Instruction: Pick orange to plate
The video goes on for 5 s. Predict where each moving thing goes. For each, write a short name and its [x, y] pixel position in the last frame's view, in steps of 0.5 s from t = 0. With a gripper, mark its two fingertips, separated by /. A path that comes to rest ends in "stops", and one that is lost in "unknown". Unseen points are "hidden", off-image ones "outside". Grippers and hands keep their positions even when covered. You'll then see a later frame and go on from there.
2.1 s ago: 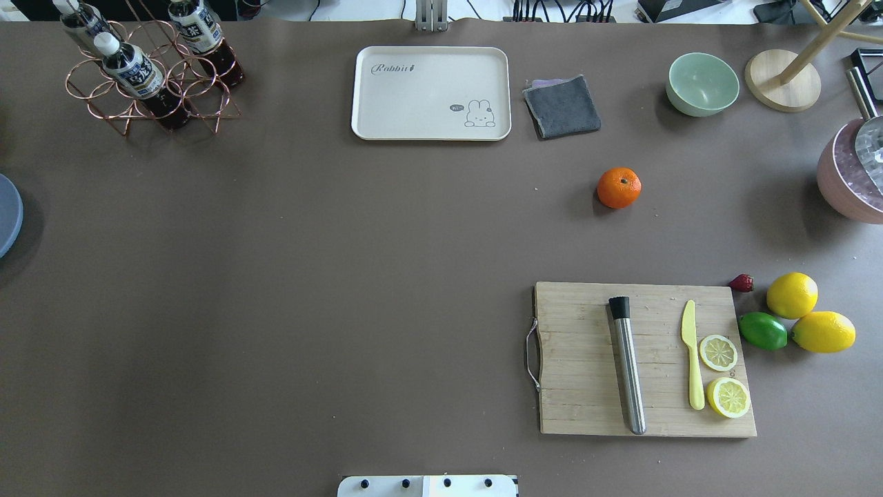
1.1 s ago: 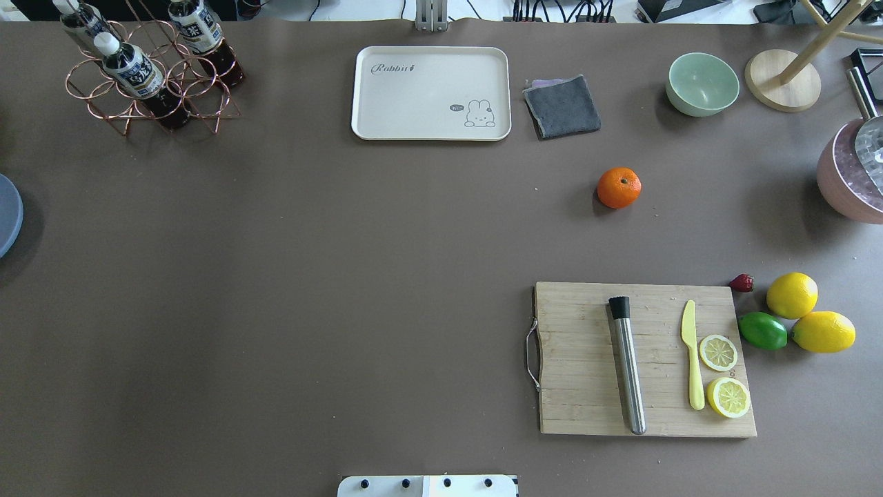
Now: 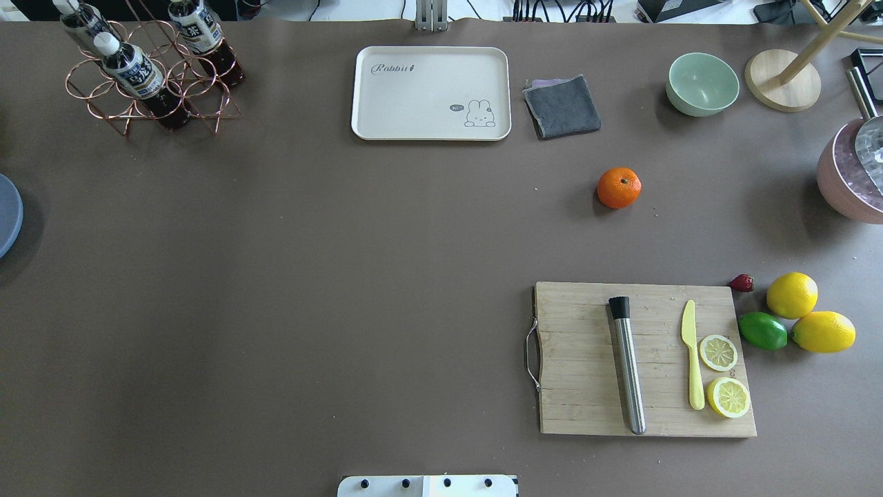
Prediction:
blue plate: [0, 217] [0, 217] [0, 217] [0, 217] [0, 217] [0, 217] [0, 217] [0, 217] [0, 217] [13, 201] [51, 175]
robot's right gripper: outside outside outside outside outside outside outside outside outside outside [794, 176]/[840, 171]

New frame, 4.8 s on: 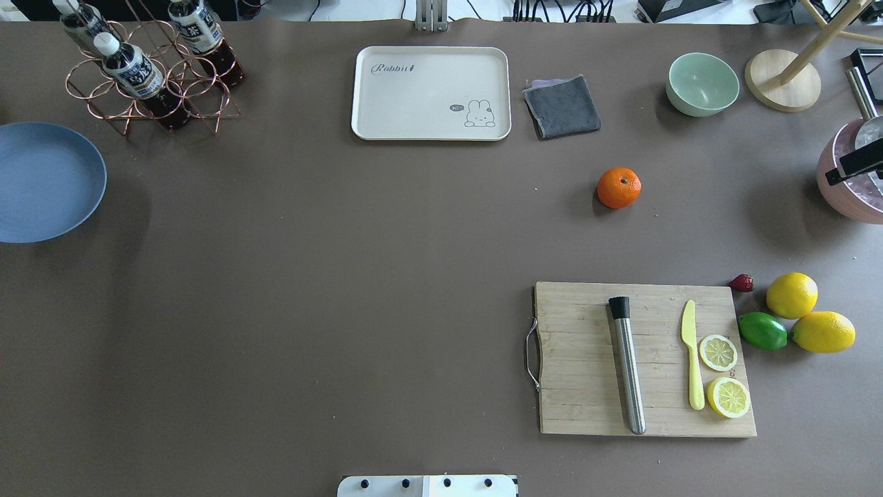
blue plate: [29, 182] [107, 173] [292, 218] [407, 260] [437, 277] [444, 281] stops
orange: [618, 188] [618, 188] [618, 188] [618, 188] [618, 188] [607, 184] [591, 179] [536, 213] [456, 271] [443, 285] [447, 287]
robot's left gripper: outside [74, 180]/[76, 179] [235, 226]/[237, 226] [346, 280]/[348, 279] [384, 303]/[386, 302] [373, 308]/[399, 299] [354, 290]/[399, 273] [262, 231]/[308, 221] [191, 201]/[237, 197] stops
robot's right gripper: [832, 181]/[877, 175] [724, 174]/[770, 169] [648, 173]/[694, 168] [617, 179]/[662, 172] [606, 184]/[651, 177] [601, 189]/[641, 183] [583, 176]/[618, 171] [499, 224]/[540, 224] [425, 279]/[467, 280] [421, 286]/[461, 286] [425, 285]/[470, 285]

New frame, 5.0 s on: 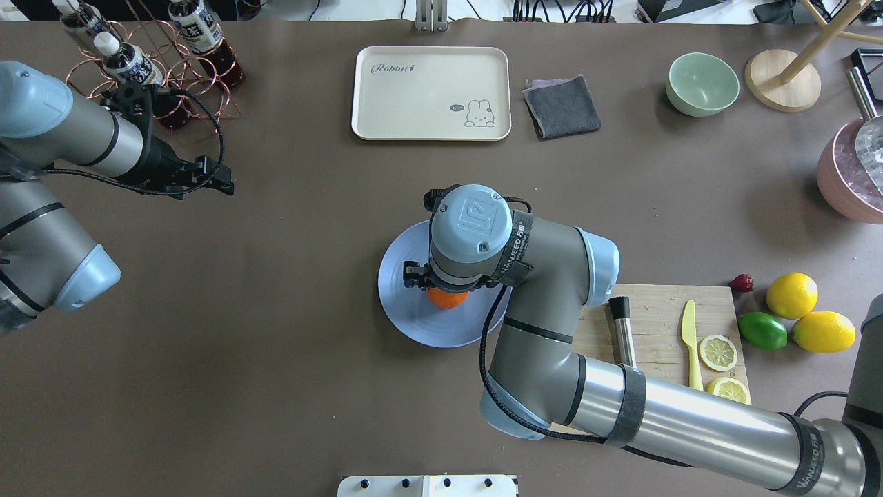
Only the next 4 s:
robot's left gripper: [187, 200]/[233, 196] [184, 194]/[231, 190] [99, 146]/[151, 147] outside outside outside outside stops
robot's right gripper: [426, 285]/[468, 285] [433, 266]/[486, 268] [576, 197]/[629, 198] [776, 174]/[827, 166] outside outside outside stops

